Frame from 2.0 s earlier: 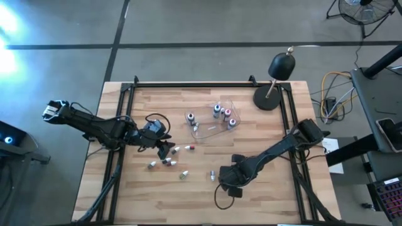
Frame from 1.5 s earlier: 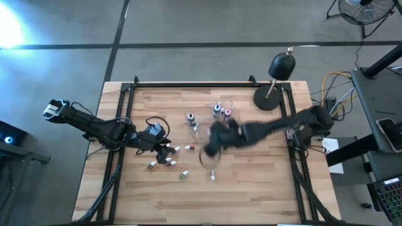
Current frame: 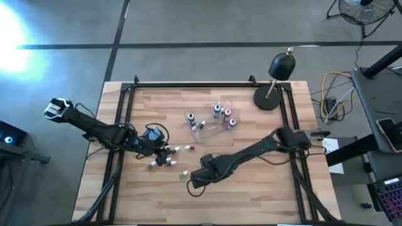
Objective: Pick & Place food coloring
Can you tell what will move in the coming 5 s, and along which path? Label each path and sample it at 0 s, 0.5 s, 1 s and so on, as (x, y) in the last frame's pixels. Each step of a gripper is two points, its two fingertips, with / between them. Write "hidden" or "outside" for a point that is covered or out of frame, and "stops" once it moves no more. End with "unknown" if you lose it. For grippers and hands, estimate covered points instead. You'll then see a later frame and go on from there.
robot's left gripper: (170, 145)/(173, 151) (171, 147)/(174, 152) (171, 146)/(174, 153) (171, 146)/(174, 152) (172, 146)/(175, 153) (172, 147)/(175, 153) (161, 147)/(166, 151) (164, 145)/(170, 148) (167, 147)/(173, 150) (173, 146)/(175, 147) (178, 142)/(178, 143)
robot's right gripper: (204, 179)/(213, 176) (209, 176)/(218, 172) (209, 176)/(218, 173) (212, 176)/(216, 174) (207, 145)/(210, 144) (206, 122)/(213, 119) (209, 141)/(219, 136) (215, 150)/(225, 147) (218, 155)/(228, 152) (229, 150)/(237, 147) (253, 138)/(260, 135)

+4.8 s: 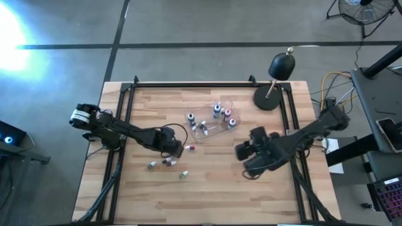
red food coloring bottle: (190, 148) (190, 148) hidden hidden (190, 148) (190, 148) (190, 148) hidden hidden (210, 117) (209, 118)
robot's left gripper: (173, 146)/(174, 146) (196, 125)/(196, 125) (200, 108)/(205, 111) (192, 146)/(193, 153) (191, 145)/(192, 151) (193, 144)/(193, 150) (191, 146)/(192, 150) (188, 147)/(188, 147) (203, 120)/(204, 122) (191, 128)/(193, 135) (175, 146)/(179, 151)
robot's right gripper: (244, 142)/(252, 139) (254, 139)/(260, 136) (253, 140)/(259, 137) (252, 141)/(258, 137) stops

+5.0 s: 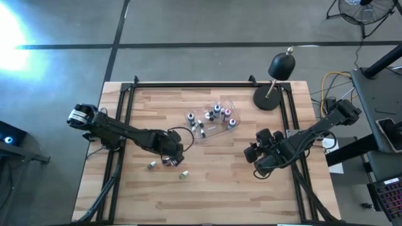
robot's left gripper: (175, 146)/(179, 151) (175, 145)/(180, 149) (177, 146)/(181, 150) (177, 147)/(178, 148) (195, 127)/(195, 127) (200, 112)/(204, 118) (163, 160)/(165, 166) (151, 161)/(156, 165) (152, 162)/(157, 166) (155, 163)/(157, 165) (166, 157)/(167, 157)

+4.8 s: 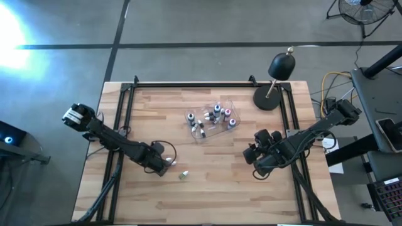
dark green food coloring bottle: hidden hidden (212, 132) (212, 132) (212, 131) (212, 131) (212, 131) (212, 131) (215, 131) (225, 129) (223, 129)
dark blue food coloring bottle: (166, 161) hidden hidden hidden hidden hidden hidden (187, 141) (202, 122) (207, 125) (207, 126)
robot's left gripper: (158, 163)/(159, 163) (189, 130)/(190, 131) (195, 123)/(198, 127) (171, 157)/(173, 162) (169, 157)/(171, 162) (168, 158)/(171, 162) (170, 161)/(170, 162) (181, 149)/(181, 149) (201, 116)/(203, 119) (179, 140)/(183, 145) (174, 157)/(179, 161)

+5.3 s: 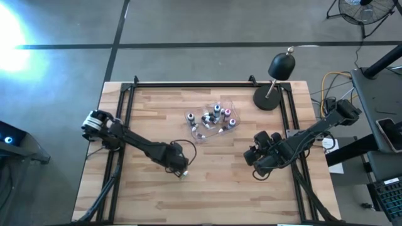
maroon food coloring bottle: hidden hidden hidden (203, 119) (203, 122) (203, 125) (203, 129) (203, 129) (203, 129) (203, 129) hidden
robot's left gripper: (173, 161)/(177, 165) (173, 161)/(176, 164) (179, 152)/(180, 152) (196, 111)/(199, 113) (194, 132)/(197, 138) (181, 159)/(185, 164) (185, 169)/(189, 174) (185, 172)/(189, 177) (186, 171)/(187, 172) (194, 137)/(195, 137) (202, 109)/(206, 111)

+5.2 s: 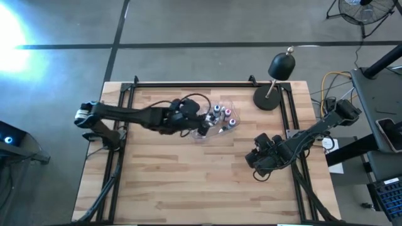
light green food coloring bottle: (212, 117) (223, 110) stops
robot's left gripper: (200, 109)/(204, 112) (186, 112)/(190, 117) (204, 129)/(205, 134) (183, 119)/(183, 124) (172, 119)/(172, 123) (170, 122)/(169, 126) (171, 126)/(170, 128) (164, 128)/(162, 129) (158, 128)/(156, 129) stops
robot's right gripper: (252, 150)/(258, 147) (252, 150)/(257, 146) (243, 146)/(246, 142) (258, 128)/(259, 124) (266, 130)/(264, 125) (273, 137)/(267, 132) stops

